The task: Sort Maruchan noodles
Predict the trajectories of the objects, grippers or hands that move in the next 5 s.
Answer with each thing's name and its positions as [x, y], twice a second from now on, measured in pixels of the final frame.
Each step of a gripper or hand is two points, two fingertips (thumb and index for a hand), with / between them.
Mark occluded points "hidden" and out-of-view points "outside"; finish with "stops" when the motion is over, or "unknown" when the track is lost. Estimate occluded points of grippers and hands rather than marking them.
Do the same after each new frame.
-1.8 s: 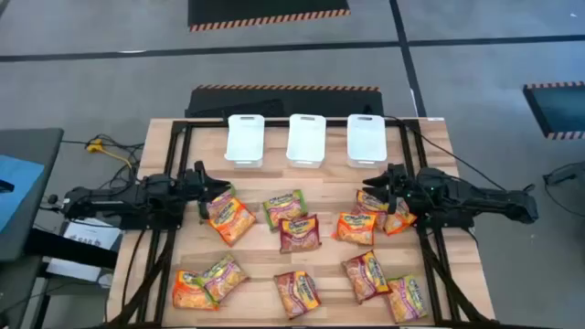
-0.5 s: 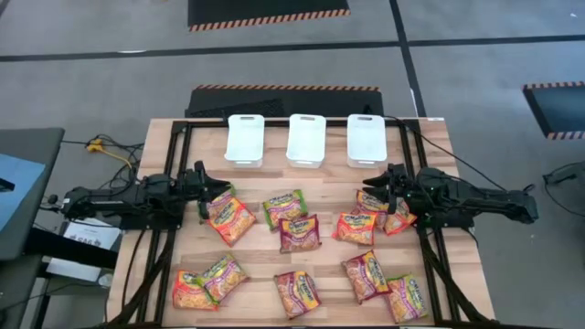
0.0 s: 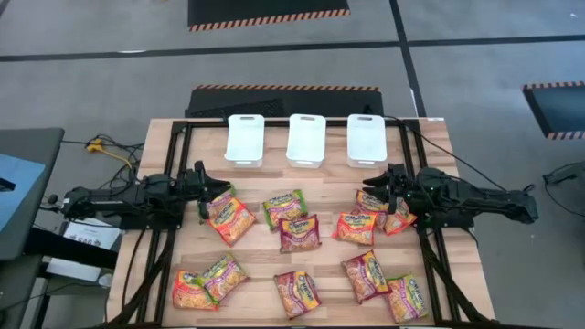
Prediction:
robot's left gripper: [231, 185]/[231, 188] [230, 183]/[231, 186] [230, 181]/[230, 184] [215, 157]/[215, 158] [214, 156]/[214, 158] [214, 152]/[217, 159] [212, 145]/[214, 151] [223, 144]/[228, 151] [245, 153]/[250, 160] [275, 169]/[280, 177] [290, 189]/[293, 197]
robot's right gripper: [362, 190]/[363, 182] [362, 190]/[363, 182] [362, 190]/[363, 182] [362, 190]/[363, 182] [362, 190]/[363, 182] [362, 190]/[363, 182] [363, 185]/[363, 178] [367, 178]/[365, 172] stops

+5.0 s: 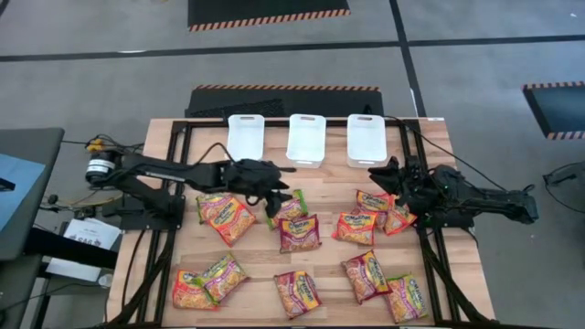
maroon noodle packet: [299, 234] [299, 234] [299, 234] [299, 234] [299, 235] [301, 237] [308, 236] [314, 222] [302, 171] [273, 144] [244, 118]
robot's left gripper: [290, 189]/[293, 197] [300, 203]/[302, 211] [299, 215]/[301, 222] [299, 215]/[301, 223] [300, 223]/[302, 230] [304, 228]/[305, 229] [312, 233]/[312, 233] [316, 214]/[316, 214] [300, 162]/[300, 162] [262, 122]/[262, 122] [242, 109]/[242, 109]

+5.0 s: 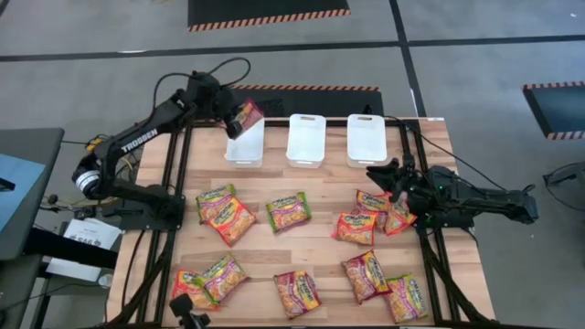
maroon noodle packet: [244, 118] [243, 121] [241, 123] [239, 125] [240, 129] stops
robot's left gripper: [242, 109]/[242, 109] [243, 112]/[243, 112] [241, 114]/[241, 114] [241, 118]/[241, 118] [245, 120]/[245, 120] [247, 116]/[248, 121] [244, 102]/[247, 109] [264, 117]/[267, 123] [282, 138]/[283, 144] [292, 155]/[291, 161] [295, 165]/[294, 172]
robot's right gripper: [366, 173]/[366, 167] [367, 167]/[368, 163] [367, 167]/[368, 163] [367, 166]/[368, 162] [368, 164]/[369, 161] [368, 164]/[369, 161] [369, 162]/[370, 158] [388, 150]/[386, 144] [398, 149]/[396, 138] [378, 171]/[379, 161] [369, 193]/[370, 184]

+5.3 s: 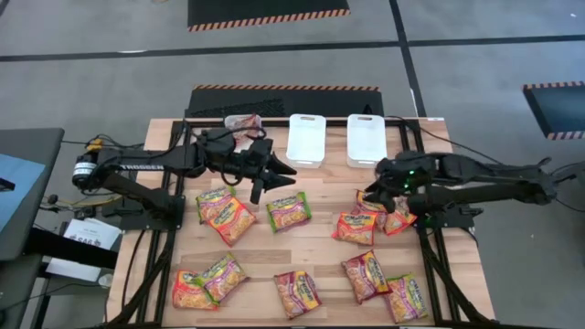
orange noodle packet: [355, 228] [355, 228] [355, 230] [355, 231] [355, 218] [350, 184] [361, 136] [369, 118] [368, 125] stops
robot's left gripper: [296, 173]/[295, 180] [296, 180]/[295, 188] [296, 180]/[295, 188] [296, 180]/[295, 188] [295, 180]/[295, 187] [295, 171]/[295, 179] [287, 133]/[290, 141] [271, 97]/[275, 104] [261, 85]/[265, 91] stops
robot's right gripper: [362, 201]/[365, 192] [354, 220]/[356, 210] [353, 226]/[356, 215] [351, 223]/[352, 222] [350, 214]/[350, 214] [348, 180]/[348, 180] [361, 127]/[361, 126] [364, 110]/[365, 110] [364, 118]/[364, 118] stops

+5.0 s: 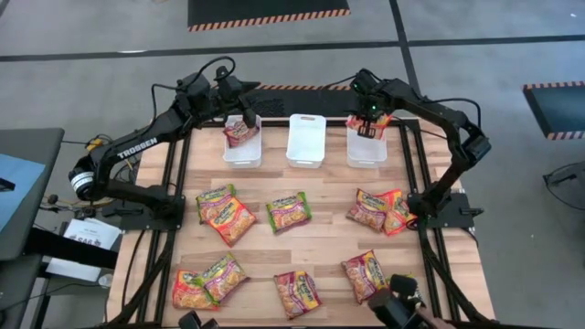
hand on the right: [409, 324]/[419, 309] [404, 321]/[413, 303] [400, 316]/[409, 297] [399, 317]/[409, 297] outside outside outside outside outside outside outside
robot's left gripper: [260, 84]/[265, 91] [261, 85]/[266, 92] [261, 85]/[266, 92] [261, 85]/[266, 93] [260, 85]/[264, 92] [253, 88]/[257, 95] [262, 129]/[262, 134] [251, 168]/[253, 172] [234, 186]/[237, 191] [231, 200]/[233, 205] [219, 232]/[222, 237]
robot's right gripper: [365, 117]/[365, 117] [364, 120]/[364, 120] [360, 120]/[361, 117] [362, 122]/[365, 114] [360, 121]/[364, 113] [361, 154]/[365, 146] [373, 182]/[378, 173] [370, 207]/[374, 198] [360, 223]/[363, 213] [361, 228]/[364, 218] [361, 227]/[364, 217]

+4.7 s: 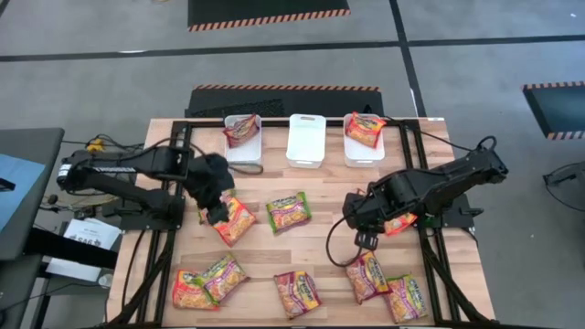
green noodle packet: [221, 279] [221, 279] [221, 279] [221, 279] [221, 279] [222, 279] [228, 286] [240, 283] stops
robot's left gripper: [225, 218]/[228, 223] [217, 240]/[221, 245] [213, 254]/[217, 259] [212, 261]/[216, 265] [211, 265]/[216, 268] [212, 269]/[217, 272] [221, 276]/[222, 277] [239, 273]/[239, 273] [247, 262]/[247, 262] [234, 270]/[234, 270] [218, 285]/[218, 285]
robot's right gripper: [361, 229]/[364, 218] [361, 227]/[363, 216] [361, 226]/[363, 216] [360, 226]/[363, 216] [360, 226]/[363, 216] [360, 226]/[363, 216] [359, 222]/[362, 212] [356, 221]/[359, 211] [344, 228]/[346, 218] [330, 231]/[332, 220] [298, 246]/[301, 237]

